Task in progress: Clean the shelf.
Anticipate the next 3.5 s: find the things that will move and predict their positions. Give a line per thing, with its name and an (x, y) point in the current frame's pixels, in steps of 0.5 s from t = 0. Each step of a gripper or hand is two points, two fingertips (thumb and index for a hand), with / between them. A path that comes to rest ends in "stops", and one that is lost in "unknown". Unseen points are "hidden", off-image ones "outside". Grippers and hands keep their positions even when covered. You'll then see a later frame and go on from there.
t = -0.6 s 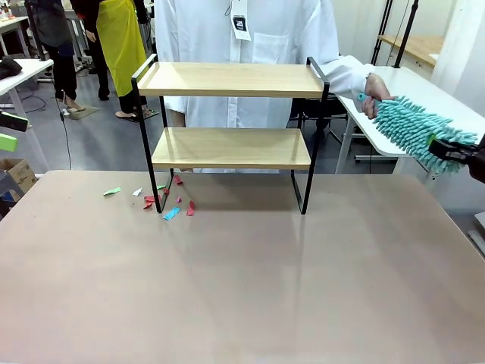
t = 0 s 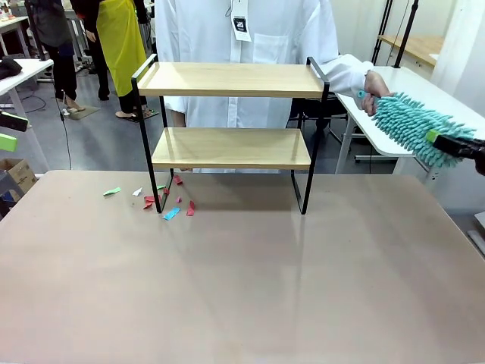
teal microfiber duster: (418, 128) (417, 130) (417, 132) (419, 130) (404, 132) (321, 157) hidden hidden
hand on the right: (392, 96)/(377, 110) (392, 97)/(376, 111) (392, 99)/(376, 112) (393, 99)/(377, 112) (378, 103)/(367, 116) (308, 134)/(315, 136) outside outside
robot's right gripper: (453, 139)/(429, 134) outside outside stops

